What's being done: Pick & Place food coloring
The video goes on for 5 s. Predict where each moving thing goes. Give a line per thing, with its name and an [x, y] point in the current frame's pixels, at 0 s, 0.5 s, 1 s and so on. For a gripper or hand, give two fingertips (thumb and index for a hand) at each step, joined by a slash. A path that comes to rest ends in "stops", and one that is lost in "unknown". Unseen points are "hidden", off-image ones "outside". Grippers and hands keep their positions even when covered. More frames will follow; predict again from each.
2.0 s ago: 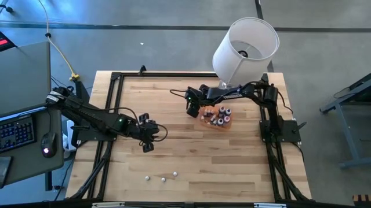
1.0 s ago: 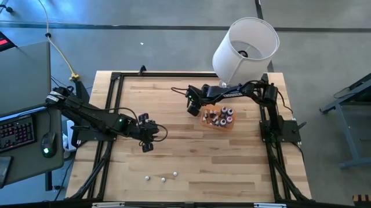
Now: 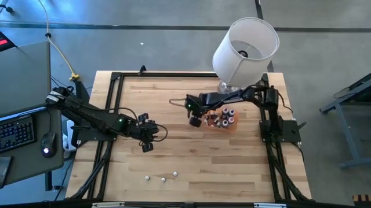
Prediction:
robot's left gripper: [157, 131]/[158, 136] [157, 131]/[158, 136] [157, 131]/[158, 136] [157, 131]/[158, 136] [160, 131]/[162, 136] [178, 122]/[179, 127] [188, 106]/[189, 111] [191, 104]/[192, 110] [191, 105]/[192, 112] [193, 111]/[193, 112] [212, 117]/[213, 120]
robot's right gripper: [195, 112]/[196, 112] [193, 118]/[193, 114] [195, 96]/[196, 94] [194, 107]/[194, 107] [192, 113]/[192, 113] [207, 127]/[207, 127] [216, 140]/[216, 140] [218, 140]/[218, 140] [218, 141]/[218, 141] [218, 141]/[218, 141] [221, 140]/[221, 140]

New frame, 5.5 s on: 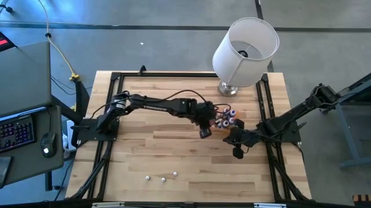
small food coloring bottle: [175, 174] [175, 174] [175, 174] [175, 173] [175, 171] [175, 170] hidden hidden hidden hidden [213, 121]
robot's left gripper: [210, 123]/[210, 126] [180, 124]/[181, 128] [157, 136]/[159, 140] [151, 138]/[153, 142] [151, 139]/[153, 142] [153, 140]/[155, 144] [153, 141]/[155, 144] [154, 142]/[156, 145] [155, 145]/[157, 149] [161, 167]/[163, 171] [164, 175]/[165, 178]
robot's right gripper: [223, 141]/[223, 140] [216, 141]/[216, 140] [193, 167]/[191, 160] [175, 178]/[173, 172] [174, 172]/[173, 169] [181, 161]/[181, 158] [211, 116]/[212, 114] [213, 117]/[214, 114] [212, 120]/[213, 116] [208, 136]/[209, 132] [211, 151]/[212, 147]

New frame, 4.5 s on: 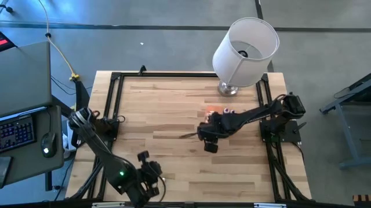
small food coloring bottle: [163, 180] hidden hidden hidden hidden hidden hidden hidden hidden hidden [213, 118]
robot's left gripper: [161, 167]/[163, 171] [164, 175]/[165, 178] [163, 178]/[164, 181] [163, 178]/[164, 181] [162, 179]/[163, 182] [161, 180]/[162, 184] [163, 179]/[163, 181] [186, 162]/[187, 165] [218, 122]/[219, 124] [218, 115]/[220, 119] [205, 106]/[207, 112]
robot's right gripper: [208, 136]/[209, 132] [211, 151]/[212, 147] [212, 154]/[213, 149] [212, 154]/[213, 149] [211, 154]/[212, 149] [210, 155]/[211, 150] [210, 155]/[211, 150] [225, 158]/[226, 153] [231, 163]/[232, 158] [230, 165]/[231, 160] [227, 162]/[228, 157]

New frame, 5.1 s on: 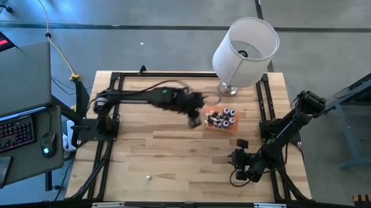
robot's left gripper: [197, 107]/[200, 113] [155, 142]/[156, 148] [146, 170]/[146, 177] [149, 173]/[150, 179] [149, 173]/[150, 179] [148, 172]/[149, 178] [148, 173]/[149, 179] [149, 172]/[150, 178] [152, 173]/[153, 179] [152, 173]/[153, 178] [166, 167]/[167, 169]
robot's right gripper: [227, 162]/[227, 157] [217, 153]/[218, 149] [214, 151]/[216, 147] [214, 149]/[215, 144] [213, 148]/[215, 144] [213, 148]/[214, 144] [213, 149]/[214, 144] [212, 149]/[213, 145] [212, 149]/[213, 145] [212, 149]/[213, 145] [218, 161]/[219, 157]

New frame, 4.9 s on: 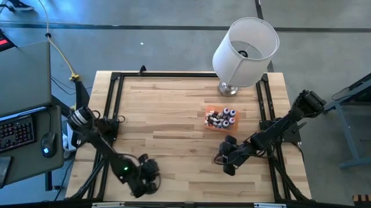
robot's left gripper: [159, 172]/[160, 173] [199, 133]/[200, 135] [212, 113]/[213, 115] [216, 115]/[217, 117] [213, 116]/[215, 122] [179, 117]/[180, 124] [151, 116]/[152, 123] [156, 119]/[155, 126] [150, 116]/[149, 123] stops
robot's right gripper: [216, 160]/[216, 155] [227, 159]/[228, 154] [229, 159]/[230, 155] [231, 163]/[232, 159] [233, 165]/[233, 161] [232, 154]/[232, 149] [237, 138]/[236, 133] [238, 134]/[237, 129] stops

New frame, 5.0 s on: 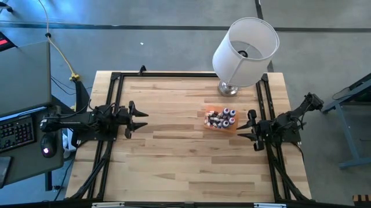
gloved human hand: outside outside outside outside outside [13, 175]/[22, 164] [29, 153]/[37, 144] [38, 142]/[45, 134] stops

